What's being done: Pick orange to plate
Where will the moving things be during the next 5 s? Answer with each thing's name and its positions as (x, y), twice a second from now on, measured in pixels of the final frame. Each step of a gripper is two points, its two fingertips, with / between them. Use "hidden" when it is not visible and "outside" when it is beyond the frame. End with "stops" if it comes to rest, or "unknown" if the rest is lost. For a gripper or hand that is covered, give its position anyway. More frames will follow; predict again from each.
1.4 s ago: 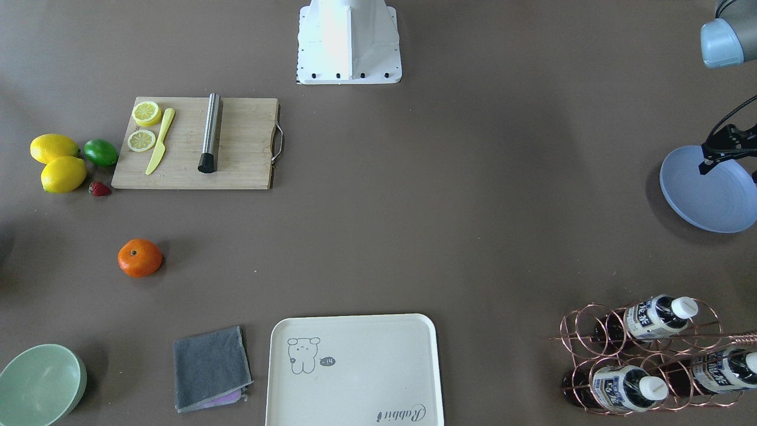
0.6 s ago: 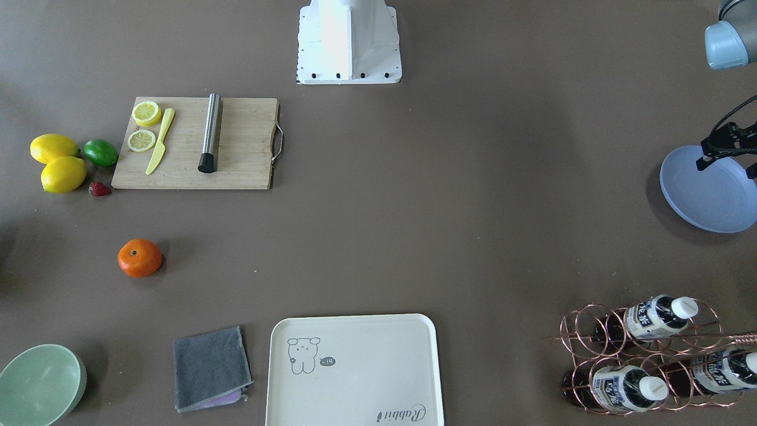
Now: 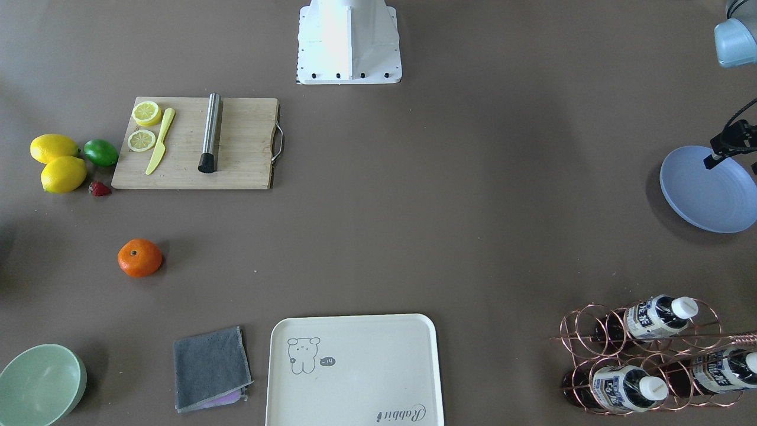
robot's left gripper: (749, 174)/(704, 169) (750, 173)/(705, 166) (751, 169)/(706, 160) (751, 164)/(707, 156) (752, 163)/(707, 155) (753, 168)/(709, 160) outside/(718, 179) outside/(733, 184) outside/(738, 189) outside/(739, 195) outside/(741, 197)

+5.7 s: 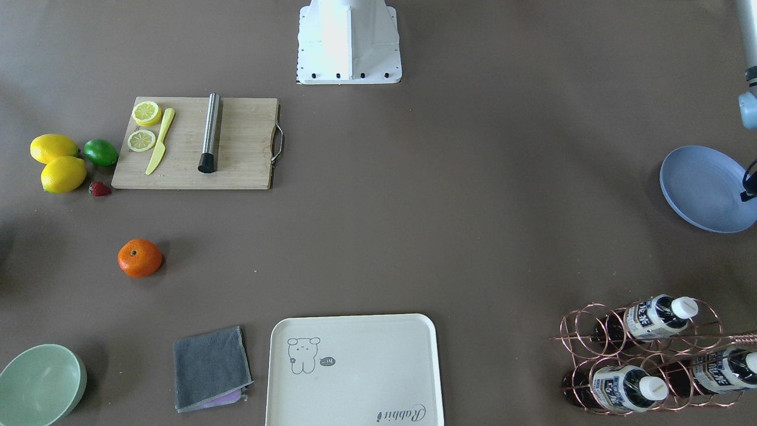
blue plate: (712, 189) (702, 199) (655, 207) (555, 211) (435, 213) (404, 205) (373, 196) (346, 189) (342, 189) stops
orange: (140, 257) (140, 257) (140, 257) (140, 257) (140, 257) (140, 257) (140, 257) (144, 255) (176, 246) (208, 237) (259, 213)
robot's left gripper: outside/(741, 198) (748, 205)/(745, 204) (713, 208)/(712, 208) (606, 203)/(604, 203) (483, 202)/(482, 202) (422, 192)/(421, 192) (401, 188)/(399, 188) (391, 182)/(389, 182) (390, 178)/(378, 179) (423, 179)/(388, 180) (490, 181)/(456, 182)
robot's right gripper: outside outside outside (63, 202)/(8, 213) (133, 231)/(80, 245) (150, 253)/(101, 266) (158, 250)/(111, 263) (154, 248)/(108, 259) (156, 254)/(116, 264) (215, 237)/(180, 244) (322, 192)/(289, 195)

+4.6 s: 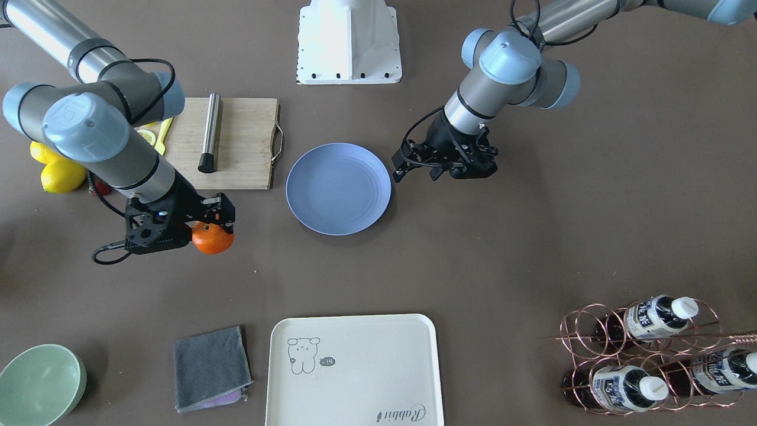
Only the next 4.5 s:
orange: (213, 235) (267, 210) (320, 184) (337, 177) stops
robot's left gripper: (429, 179)/(395, 181) (499, 182)/(466, 183) (523, 183)/(490, 184) (522, 184)/(488, 184) (527, 186)/(493, 186) (599, 197)/(559, 194) (731, 182)/(685, 174) outside/(745, 155) outside/(748, 150) outside/(747, 148)
robot's right gripper: (230, 231)/(196, 237) (331, 187)/(298, 190) (351, 174)/(320, 176) (353, 175)/(318, 177) (340, 177)/(299, 180) (169, 199)/(121, 207) outside outside stops

